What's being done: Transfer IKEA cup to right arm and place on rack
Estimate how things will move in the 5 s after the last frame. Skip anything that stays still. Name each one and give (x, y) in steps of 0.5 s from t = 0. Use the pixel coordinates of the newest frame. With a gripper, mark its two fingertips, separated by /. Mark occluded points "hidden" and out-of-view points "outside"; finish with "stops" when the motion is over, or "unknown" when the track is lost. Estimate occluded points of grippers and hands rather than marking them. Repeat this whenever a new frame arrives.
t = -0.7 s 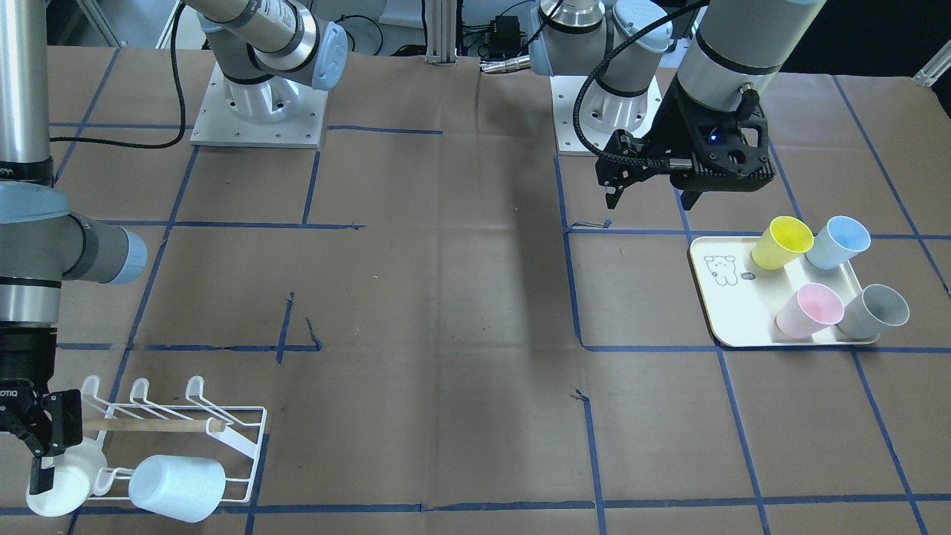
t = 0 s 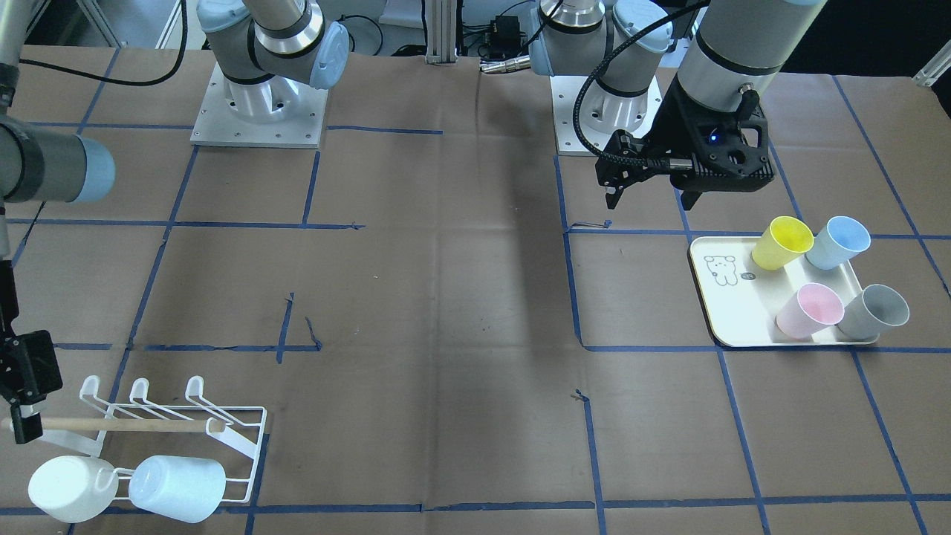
robot's right gripper: (26, 443)/outside (109, 346)/(37, 345) (210, 243)/(144, 243) (243, 163)/(176, 163) (250, 166)/(179, 167) (275, 173)/(201, 176) (267, 180)/(192, 181) stops

